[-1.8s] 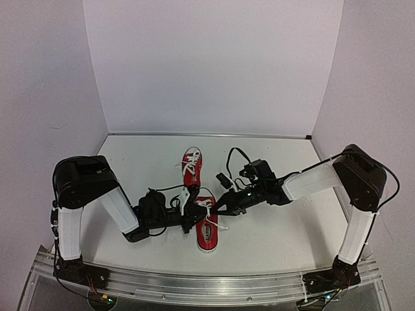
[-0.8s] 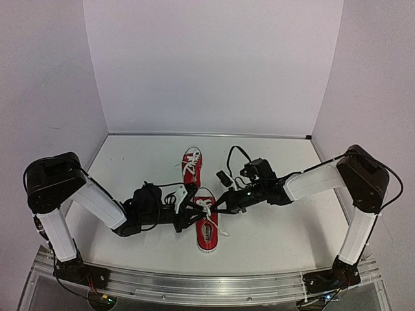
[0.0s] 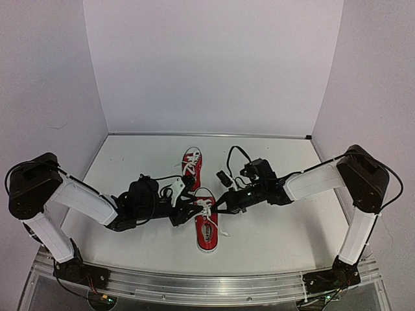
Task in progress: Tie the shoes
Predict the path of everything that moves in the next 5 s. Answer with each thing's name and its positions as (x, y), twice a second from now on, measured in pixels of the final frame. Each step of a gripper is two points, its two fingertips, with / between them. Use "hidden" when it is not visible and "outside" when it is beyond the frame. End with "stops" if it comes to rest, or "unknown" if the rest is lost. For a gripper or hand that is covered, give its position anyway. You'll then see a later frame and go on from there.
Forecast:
left gripper: (197, 198)/(204, 208) (202, 199)/(207, 205) (207, 201)/(210, 204) (211, 208)/(211, 210) (212, 221)/(212, 223) (214, 229)/(214, 231) (216, 230)/(216, 232) (213, 223)/(214, 230) (199, 218)/(202, 230) (192, 227)/(195, 237) (210, 233)/(212, 242)
right gripper: (211, 209)/(211, 211) (211, 209)/(211, 211) (210, 209)/(210, 211) (207, 205)/(207, 207) (203, 203)/(203, 205) (202, 202)/(202, 204) (201, 198)/(201, 200) (200, 195)/(201, 197) (208, 196)/(209, 199) (222, 202)/(223, 205) (225, 208)/(227, 211)

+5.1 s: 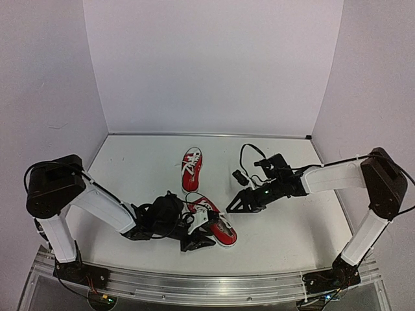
left gripper: (213, 234)/(216, 243) (196, 182)/(200, 194) (204, 192)/(205, 203) (208, 196)/(207, 206) (211, 199)/(210, 209) (211, 203)/(210, 208) (211, 202)/(210, 208) (211, 203)/(210, 209) (210, 206)/(209, 209) stops
right gripper: (226, 209)/(228, 213) (222, 210)/(223, 213) (222, 211)/(222, 213) (222, 212)/(222, 214) (222, 213)/(222, 215) (222, 214)/(223, 216) (222, 214)/(223, 216) (222, 214)/(223, 216) (224, 215)/(225, 217) (228, 217)/(230, 219) (230, 216)/(232, 218)

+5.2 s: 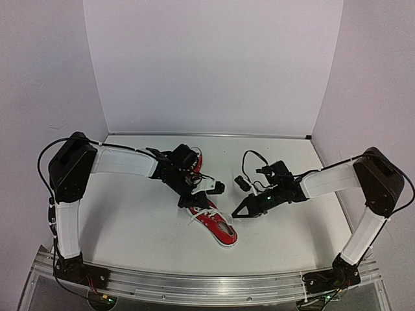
left gripper: (209, 207)/(209, 209) (208, 203)/(207, 207) (204, 199)/(203, 206) (205, 200)/(203, 207) (207, 204)/(205, 210) (205, 208)/(203, 210) (203, 208)/(202, 211) (203, 208)/(202, 211) (203, 208)/(202, 211) (201, 207)/(200, 211) (199, 204)/(197, 211)
right gripper: (231, 215)/(233, 218) (232, 216)/(234, 219) (233, 217)/(234, 220) (233, 217)/(234, 220) (233, 217)/(234, 220) (235, 217)/(236, 220) (240, 217)/(241, 220) (235, 217)/(239, 220) (229, 219)/(234, 221) (223, 217)/(228, 219) (223, 217)/(228, 219)

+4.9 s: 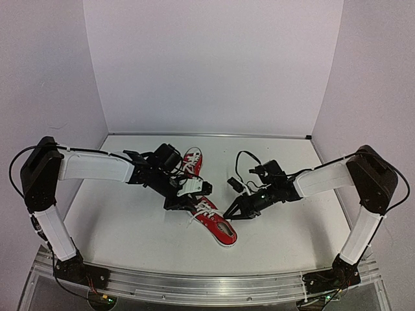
left gripper: (198, 203)/(196, 211) (201, 207)/(199, 214) (203, 210)/(201, 214) (200, 209)/(199, 211) (196, 208)/(195, 211) (194, 210)/(194, 212) (192, 209)/(191, 211) (191, 209)/(190, 212) (192, 205)/(192, 210) (198, 192)/(198, 203) (204, 198)/(202, 209)
right gripper: (223, 216)/(228, 219) (224, 217)/(228, 220) (225, 218)/(228, 221) (226, 219)/(228, 222) (223, 215)/(225, 218) (220, 213)/(224, 216) (217, 213)/(222, 217) (218, 211)/(220, 214) (218, 213)/(219, 215) (217, 217)/(219, 220) (217, 217)/(219, 220)

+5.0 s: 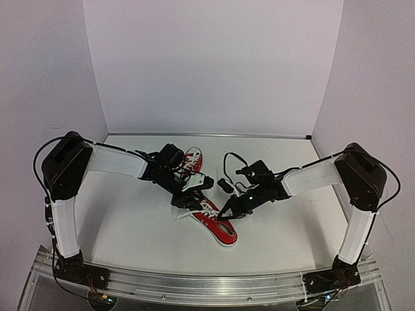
red sneaker with white laces: (211, 220) (211, 220) (210, 220) (209, 221) (207, 220) (207, 219) (206, 219) (206, 219) (211, 221) (225, 204) (230, 165)
left gripper: (204, 198)/(202, 209) (206, 200)/(205, 210) (202, 202)/(201, 205) (197, 202)/(196, 204) (195, 201)/(194, 204) (196, 200)/(194, 203) (191, 182)/(192, 192) (179, 169)/(187, 187) (172, 168)/(183, 187) (166, 163)/(183, 181) (161, 160)/(181, 173)
right gripper: (217, 217)/(219, 220) (217, 217)/(219, 220) (218, 218)/(220, 220) (224, 219)/(225, 222) (226, 220)/(227, 222) (227, 220)/(229, 222) (223, 213)/(225, 216) (218, 211)/(222, 215) (224, 223)/(230, 227) (238, 207)/(244, 212) (236, 169)/(242, 176)

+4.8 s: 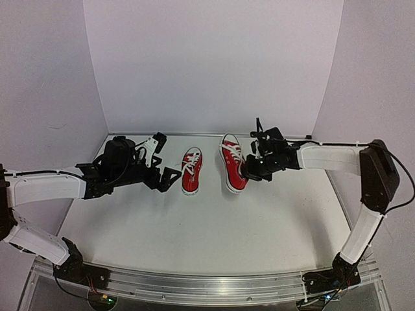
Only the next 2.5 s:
red sneaker with white laces: (233, 163) (224, 167) (215, 172) (212, 173) stops
left gripper: (162, 160)/(182, 173) (160, 160)/(179, 173) (157, 159)/(177, 172) (155, 150)/(177, 163) (162, 140)/(176, 145) (165, 181)/(170, 190)
right gripper: (241, 168)/(246, 176) (228, 171)/(234, 177) (216, 173)/(222, 178) (217, 160)/(232, 167) (226, 151)/(245, 155) (230, 200)/(245, 200)

